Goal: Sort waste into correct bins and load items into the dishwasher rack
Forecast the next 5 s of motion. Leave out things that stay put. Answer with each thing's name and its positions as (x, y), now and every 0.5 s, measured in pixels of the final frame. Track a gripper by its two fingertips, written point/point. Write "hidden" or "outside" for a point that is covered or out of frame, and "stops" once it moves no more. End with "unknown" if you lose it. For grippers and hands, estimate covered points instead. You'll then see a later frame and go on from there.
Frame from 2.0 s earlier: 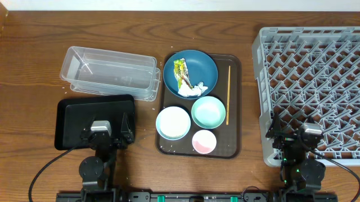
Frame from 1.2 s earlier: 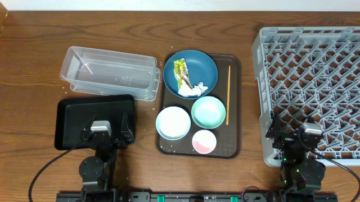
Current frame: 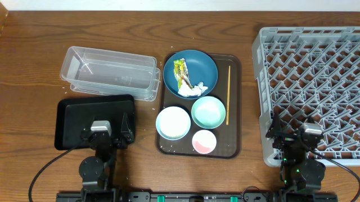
crumpled white napkin: (192, 89) (192, 89) (192, 89) (192, 89) (192, 89) (192, 89) (192, 89) (192, 89) (192, 89) (172, 78) (133, 62)
left gripper: (93, 116)/(125, 113) (93, 116)/(125, 113) (111, 104)/(129, 114) (129, 92)/(132, 114) (133, 89)/(135, 110) (151, 72)/(152, 92) (177, 61)/(174, 80) (184, 69)/(180, 85) (191, 77)/(186, 91) (171, 71)/(169, 76) (136, 53)/(135, 61)
right gripper: (276, 114)/(310, 117) (276, 114)/(310, 117) (278, 112)/(298, 104) (281, 110)/(286, 90) (275, 103)/(280, 84) stops

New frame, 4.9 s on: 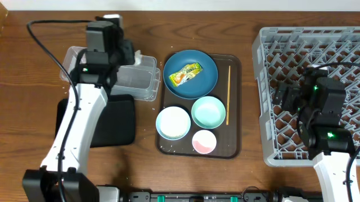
crumpled white napkin: (134, 58) (128, 81) (123, 79) (123, 79) (123, 79) (123, 79) (124, 80) (124, 80) stops
yellow snack wrapper: (186, 74) (186, 74) (186, 74) (187, 73) hidden hidden (114, 71) (111, 71) (107, 72) stops
left gripper: (132, 54)/(131, 60) (152, 48)/(150, 67) (198, 68)/(189, 84) (196, 72)/(188, 87) (191, 76)/(184, 88) (184, 70)/(179, 80) (134, 62)/(132, 70) (119, 59)/(121, 71) (117, 57)/(120, 75) (153, 79)/(152, 103) (188, 101)/(184, 131)

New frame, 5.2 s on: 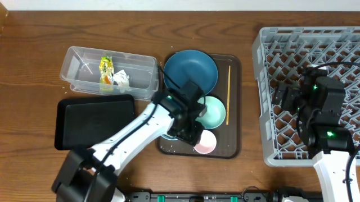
pink cup: (204, 141) (202, 139) (199, 92) (201, 51) (210, 62) (218, 68) (219, 73) (219, 74) (221, 72) (240, 58) hidden
left gripper: (202, 110)/(196, 143) (197, 120)/(192, 137) (192, 85)/(188, 93) (191, 50)/(189, 56) (199, 61)/(197, 67) (206, 68)/(206, 74) (205, 70)/(205, 76) (205, 69)/(204, 76) (205, 69)/(204, 75) (181, 71)/(180, 77) (160, 70)/(160, 78)
right gripper: (273, 103)/(278, 83) (273, 103)/(278, 83) (264, 95)/(262, 74) (243, 86)/(240, 64) (215, 85)/(224, 60) (216, 83)/(224, 57) (217, 89)/(221, 60) (217, 88)/(221, 62) (219, 85)/(223, 61) (237, 68)/(247, 51) outside

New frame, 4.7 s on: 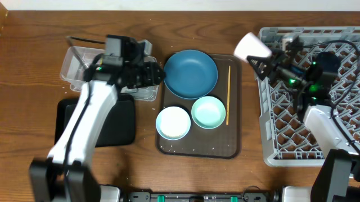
pink cup: (253, 49) hidden hidden hidden hidden (359, 117) (359, 112) (359, 109) (359, 106) (359, 104) (354, 103)
grey dishwasher rack: (318, 97) (318, 97) (318, 97) (318, 97) (318, 97) (318, 95) (317, 92) (316, 90) stops
left gripper: (165, 71)/(164, 77) (157, 70)/(156, 79) (149, 68)/(149, 80) (143, 67)/(143, 81) stops
right gripper: (247, 58)/(261, 45) outside outside outside outside outside outside outside outside outside (358, 99)/(355, 89)

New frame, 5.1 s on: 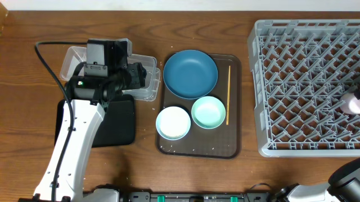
mint green bowl: (208, 112) (208, 112) (208, 112) (208, 112) (208, 112) (208, 112) (208, 112) (219, 100) (269, 46) hidden hidden
right gripper: (358, 99)/(355, 89) outside outside outside outside (256, 79)/(251, 69) (221, 105)/(215, 99) (231, 101)/(228, 94) (276, 59)/(275, 49) outside outside

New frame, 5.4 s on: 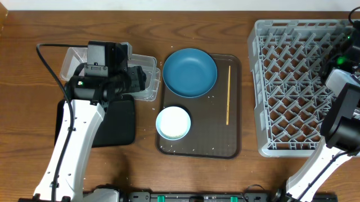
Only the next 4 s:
pink cup: hidden hidden hidden (354, 102) (352, 101) (340, 100) (331, 99) (330, 99) (335, 98)
mint green bowl: hidden hidden hidden (355, 44) (352, 47) (336, 47) (323, 46) (321, 46) (328, 46)
grey dishwasher rack: (314, 88) (314, 88) (314, 88) (314, 88) (313, 88) (305, 89) (297, 90) (296, 90) (301, 89)
brown serving tray: (199, 106) (199, 106) (199, 106) (199, 106) (199, 106) (193, 107) (187, 109) stops
dark blue plate: (190, 72) (190, 72) (190, 72) (190, 72) (190, 72) (182, 74) (173, 77) stops
light blue rice bowl: (173, 123) (173, 123) (173, 123) (173, 123) (173, 123) (168, 127) (163, 131) stops
wooden chopsticks: (228, 95) (228, 95) (228, 95) (228, 95) (228, 95) (222, 95) (215, 94) stops
clear plastic bin: (110, 73) (110, 73) (110, 73) (110, 73) (110, 73) (103, 74) (93, 75) stops
right gripper: outside outside outside (346, 54)/(344, 42) (292, 62)/(291, 49) (245, 71)/(243, 57) (231, 77)/(228, 61) (226, 82)/(223, 66) (228, 79)/(225, 63)

